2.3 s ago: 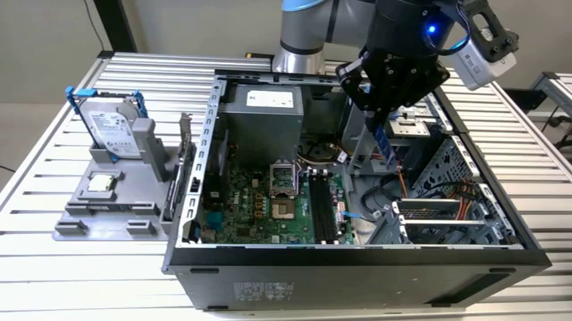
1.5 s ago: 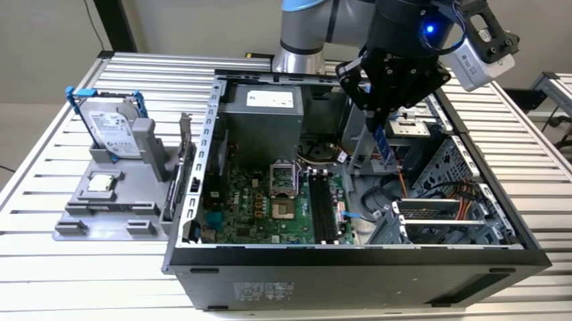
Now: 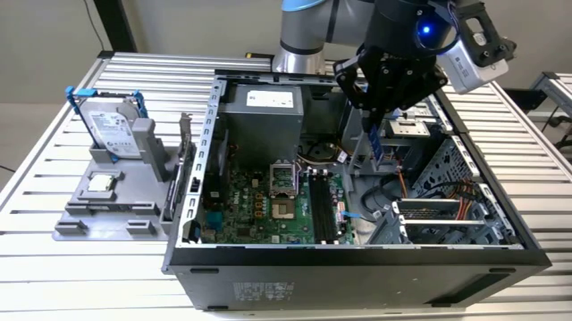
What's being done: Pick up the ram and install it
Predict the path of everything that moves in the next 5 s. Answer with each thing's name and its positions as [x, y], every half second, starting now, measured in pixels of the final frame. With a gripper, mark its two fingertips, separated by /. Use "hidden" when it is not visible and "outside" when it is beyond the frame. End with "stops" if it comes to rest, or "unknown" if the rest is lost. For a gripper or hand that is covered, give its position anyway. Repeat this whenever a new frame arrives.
blue RAM stick: [369, 128] [369, 128] [369, 128] [369, 128] [368, 130] [367, 134] [365, 138] [364, 142] stops
gripper: [369, 129]/[369, 129] [369, 129]/[369, 129] [369, 129]/[369, 129] [369, 129]/[369, 129] [368, 130]/[368, 130] [366, 134]/[366, 134] [365, 138]/[365, 138] [364, 141]/[364, 141] stops

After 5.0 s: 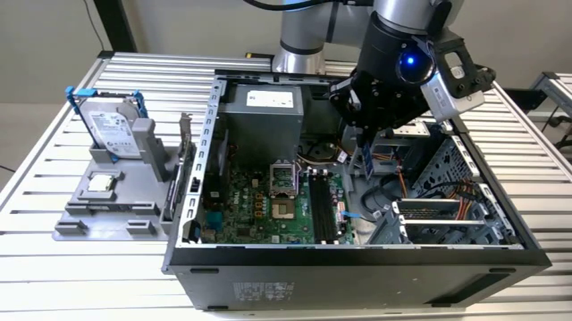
blue RAM stick: [363, 145] [362, 148] [361, 152] [360, 155] [359, 160] [357, 164] [355, 168] [353, 172] [350, 176] [347, 180] [345, 183]
gripper: [363, 144]/[363, 144] [362, 145]/[362, 145] [361, 148]/[361, 148] [360, 152]/[360, 152] [359, 155]/[359, 155] [357, 160]/[357, 160] [355, 163]/[355, 163] [353, 167]/[353, 167] [349, 170]/[349, 170] [347, 174]/[347, 174] [345, 177]/[345, 177]

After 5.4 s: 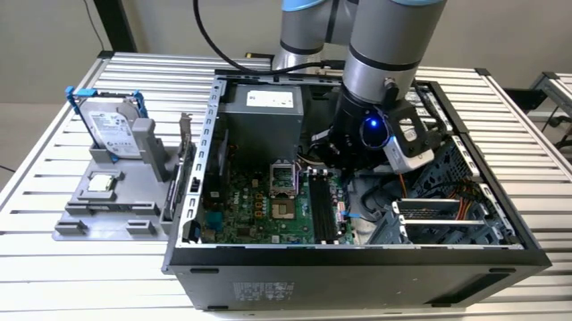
blue RAM stick: [344, 186] [342, 190] [341, 193] [339, 196] [338, 198] [337, 199] [336, 201] stops
gripper: [343, 180]/[343, 180] [341, 183]/[341, 183] [340, 186]/[340, 186] [338, 189]/[338, 189] [337, 192]/[337, 192] [337, 194]/[337, 194] [336, 196]/[336, 196] [335, 197]/[335, 197] stops

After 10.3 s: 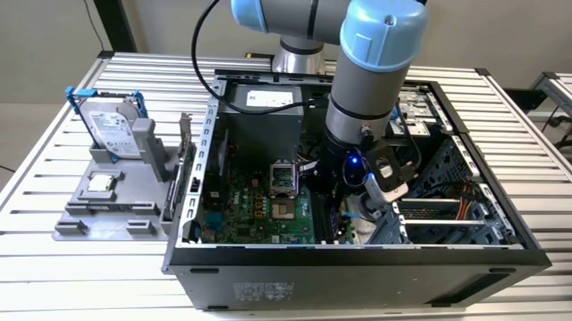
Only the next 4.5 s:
gripper: [356, 200]/[308, 199] [357, 199]/[308, 199] [358, 196]/[309, 196] [360, 192]/[310, 192] [361, 190]/[311, 190] [361, 190]/[311, 190] [334, 195]/[334, 195] stops

